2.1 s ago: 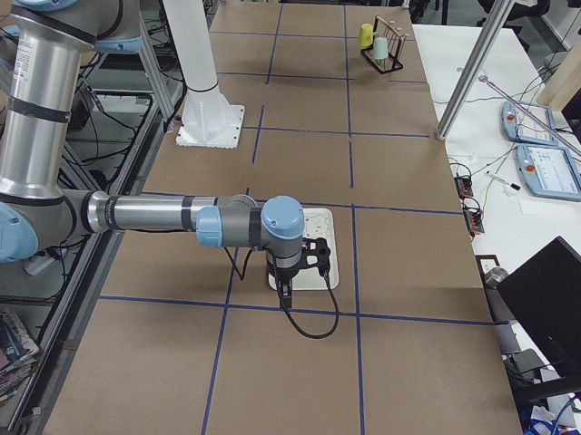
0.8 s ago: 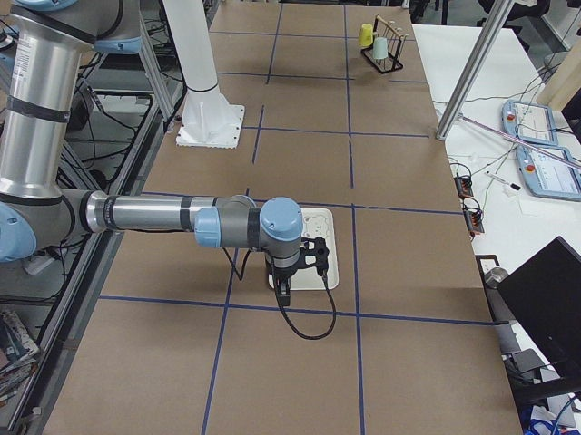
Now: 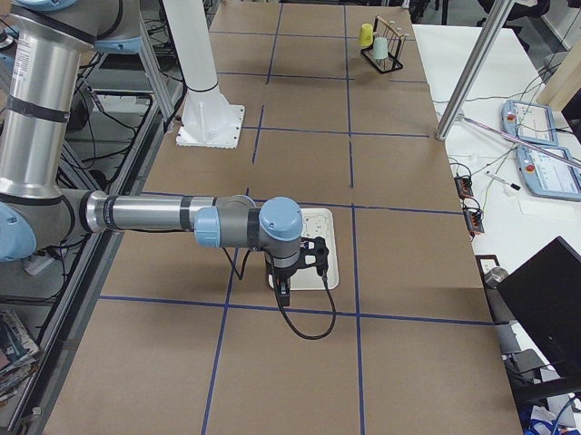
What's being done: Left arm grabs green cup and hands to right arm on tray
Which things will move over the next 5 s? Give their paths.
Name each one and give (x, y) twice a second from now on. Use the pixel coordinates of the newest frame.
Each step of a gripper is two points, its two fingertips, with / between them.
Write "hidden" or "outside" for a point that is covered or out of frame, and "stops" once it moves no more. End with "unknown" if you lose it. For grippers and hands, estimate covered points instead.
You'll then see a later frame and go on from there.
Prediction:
robot's left gripper: outside/(309, 0) outside/(318, 4) (340, 10)/(338, 16) (364, 24)/(362, 32) (374, 29)/(376, 37) (378, 31)/(381, 39) (380, 36)/(382, 45) (378, 40)/(380, 49) (376, 41)/(379, 50) stops

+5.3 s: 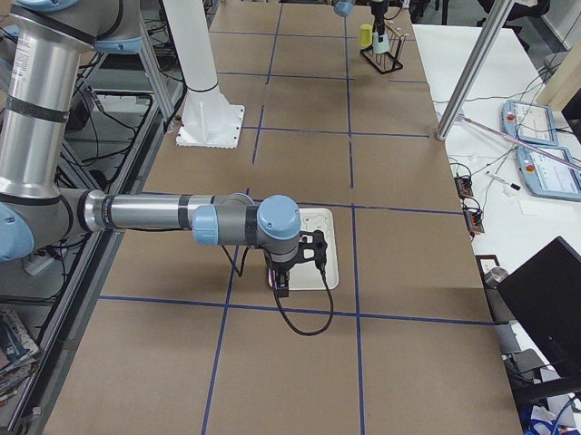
pale green cup: (380, 43) (377, 30) (371, 28) (357, 47) (345, 66) (336, 82) (324, 83) (311, 78) (298, 73) (294, 69) (292, 65)
robot's left gripper: (376, 39)/(378, 45) (372, 26)/(373, 32) (367, 21)/(369, 26) (352, 44)/(354, 48) (340, 66)/(342, 68) (332, 83)/(334, 81) (317, 89)/(320, 84) (303, 86)/(308, 77) (292, 76)/(298, 64) (288, 69)/(294, 56) (286, 68)/(293, 55)
robot's right gripper: (281, 259)/(283, 290) (281, 258)/(283, 289) (283, 242)/(286, 273) (302, 216)/(305, 247) (325, 196)/(326, 224) (323, 162)/(319, 189) (309, 130)/(306, 156) (300, 98)/(296, 125) (292, 75)/(287, 101) (273, 58)/(268, 81) (271, 52)/(267, 74)

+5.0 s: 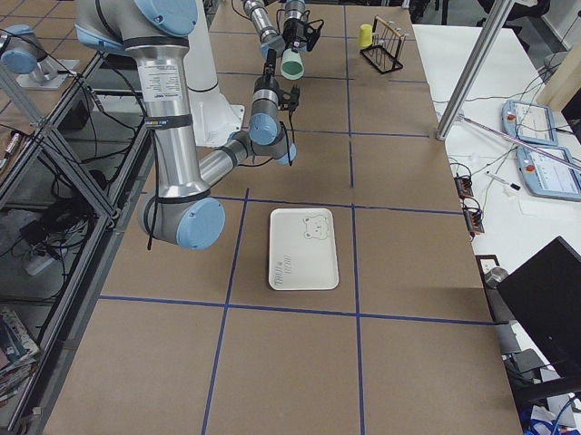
pale green cup: (291, 64) (287, 66) (283, 67) (280, 68) (279, 68) (277, 68) (277, 70) (277, 72) (281, 81) (303, 118) (325, 156)
robot's left gripper: (286, 68)/(293, 55) (278, 69)/(286, 57) (274, 70)/(282, 58) (273, 71)/(281, 59) (271, 71)/(280, 59) (271, 71)/(280, 59) (271, 72)/(282, 58) (271, 71)/(283, 54) (272, 70)/(284, 53) (282, 70)/(294, 52) (310, 74)/(321, 60)
robot's right gripper: (272, 52)/(267, 75) (278, 56)/(275, 78) (279, 54)/(276, 76) (280, 49)/(277, 72) (281, 50)/(278, 71) (278, 56)/(277, 63) (277, 59)/(277, 61) (278, 61)/(277, 62) (278, 73)/(278, 74) (298, 96)/(298, 97) (323, 144)/(323, 145)

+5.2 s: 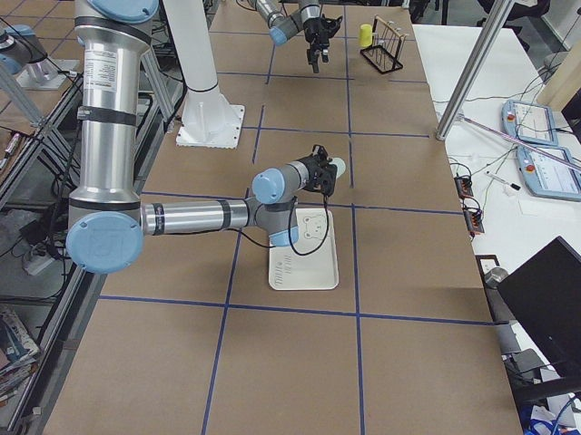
pale green cup: (332, 169) (331, 213) (316, 234) (308, 239) (304, 240) (308, 236) stops
robot's left gripper: (315, 75)/(324, 64) (328, 63)/(331, 64) (330, 40)/(329, 48) (330, 33)/(328, 41) (328, 31)/(326, 39) (327, 29)/(325, 37) (326, 29)/(324, 37) (326, 26)/(323, 35) (325, 9)/(319, 19) outside outside
robot's right gripper: (329, 159)/(329, 160) (336, 204)/(336, 205) (319, 226)/(319, 227) (311, 227)/(311, 228) (303, 229)/(303, 230) (306, 223)/(306, 225) (308, 216)/(310, 229) (322, 195)/(324, 218) (314, 222)/(314, 250) (287, 249)/(287, 280) (282, 255)/(281, 286)

